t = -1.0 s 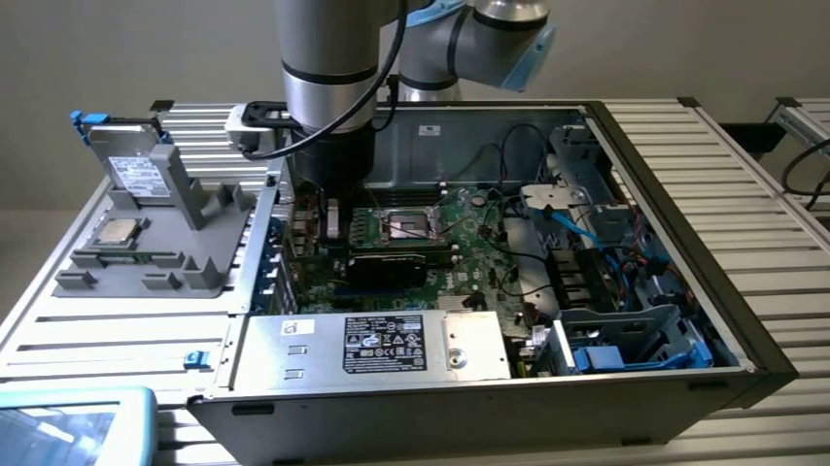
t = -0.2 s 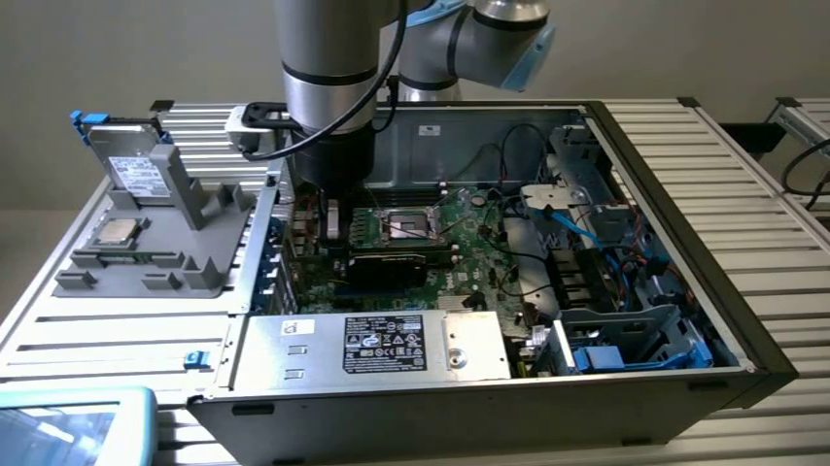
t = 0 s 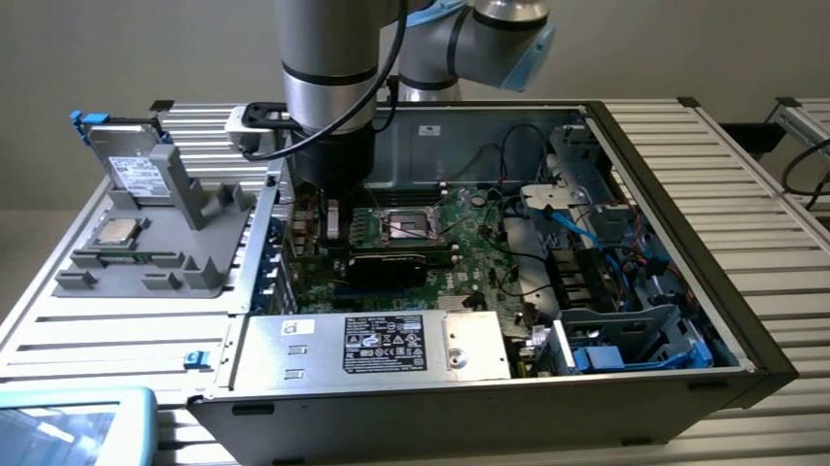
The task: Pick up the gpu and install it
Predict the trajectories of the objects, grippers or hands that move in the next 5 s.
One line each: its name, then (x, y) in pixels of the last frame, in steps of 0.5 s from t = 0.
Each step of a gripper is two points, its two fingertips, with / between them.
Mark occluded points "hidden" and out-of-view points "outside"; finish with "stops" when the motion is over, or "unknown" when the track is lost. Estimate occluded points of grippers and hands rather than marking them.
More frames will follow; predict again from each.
gripper: (339, 253)/(339, 254) (339, 253)/(339, 254) (339, 254)/(339, 255) (339, 254)/(339, 256) (339, 255)/(339, 257) (339, 256)/(339, 257) (340, 258)/(340, 259) (338, 250)/(338, 251) (346, 247)/(346, 248) (366, 246)/(366, 247) (386, 245)/(386, 246)

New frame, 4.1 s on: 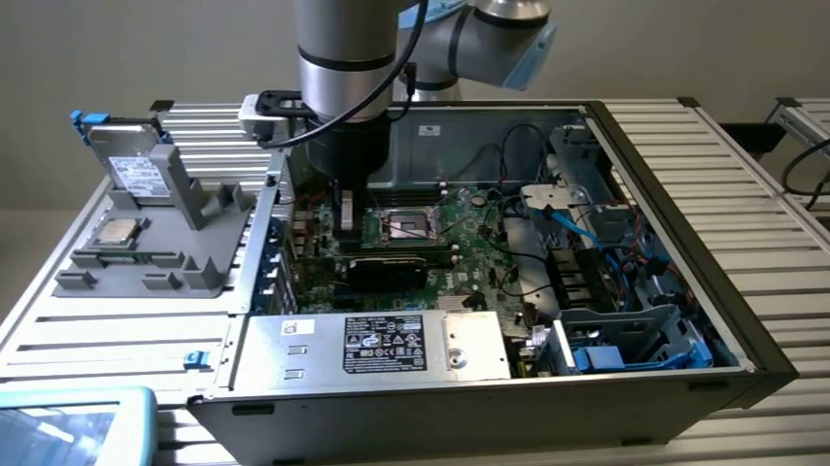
gripper: (351, 246)/(351, 248) (370, 246)/(370, 247) (390, 245)/(390, 246) (409, 244)/(409, 245) (410, 246)/(410, 247) (410, 250)/(410, 251) (410, 252)/(410, 254) (410, 256)/(410, 257) (410, 256)/(410, 257) (410, 257)/(410, 258) (410, 249)/(410, 250)

